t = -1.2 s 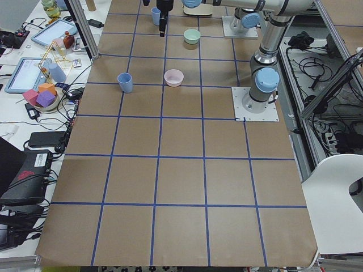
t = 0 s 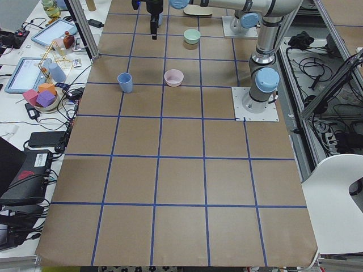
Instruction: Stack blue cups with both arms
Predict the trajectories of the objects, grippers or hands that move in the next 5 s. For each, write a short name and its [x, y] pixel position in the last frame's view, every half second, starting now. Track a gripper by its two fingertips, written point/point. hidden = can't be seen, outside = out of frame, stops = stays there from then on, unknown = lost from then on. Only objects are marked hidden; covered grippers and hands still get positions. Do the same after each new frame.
blue cup: [125, 83] [125, 83] [125, 83] [125, 83] [125, 82] [126, 80] [133, 66] [143, 53] [152, 48] [154, 49] [154, 50]
blue cup: [157, 16] [157, 16] [157, 16] [157, 16] [156, 15] [155, 11] [154, 5] hidden hidden hidden [156, 7]
robot's left gripper: [155, 40]/[157, 29] [134, 53]/[136, 42] [126, 69]/[129, 58] [117, 75]/[122, 66] [122, 79]/[126, 71] [126, 77]/[126, 75] [133, 59]/[133, 59] [149, 39]/[149, 39] [153, 41]/[153, 40] [153, 43]/[153, 41] [147, 36]/[147, 27]
robot's right gripper: outside outside [158, 10]/[158, 4] [160, 17]/[160, 11] [159, 14]/[160, 14] [157, 10]/[157, 10] [156, 7]/[156, 6] [155, 2]/[155, 2] stops

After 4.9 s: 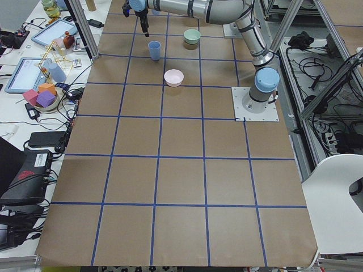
blue cup: [155, 6] [157, 15] [157, 26] [156, 37] [155, 39] [155, 41] stops
robot's left gripper: [148, 37]/[148, 30] [148, 26]/[149, 15] [156, 26]/[157, 16] [160, 33]/[161, 23] [164, 42]/[166, 30] [163, 43]/[165, 32] stops
robot's right gripper: [158, 2]/[158, 2] [159, 13]/[159, 12] [160, 25]/[160, 24] [159, 34]/[160, 34] [158, 37]/[159, 37] [157, 38]/[158, 38] [149, 29]/[152, 23] [154, 6]/outside outside stops

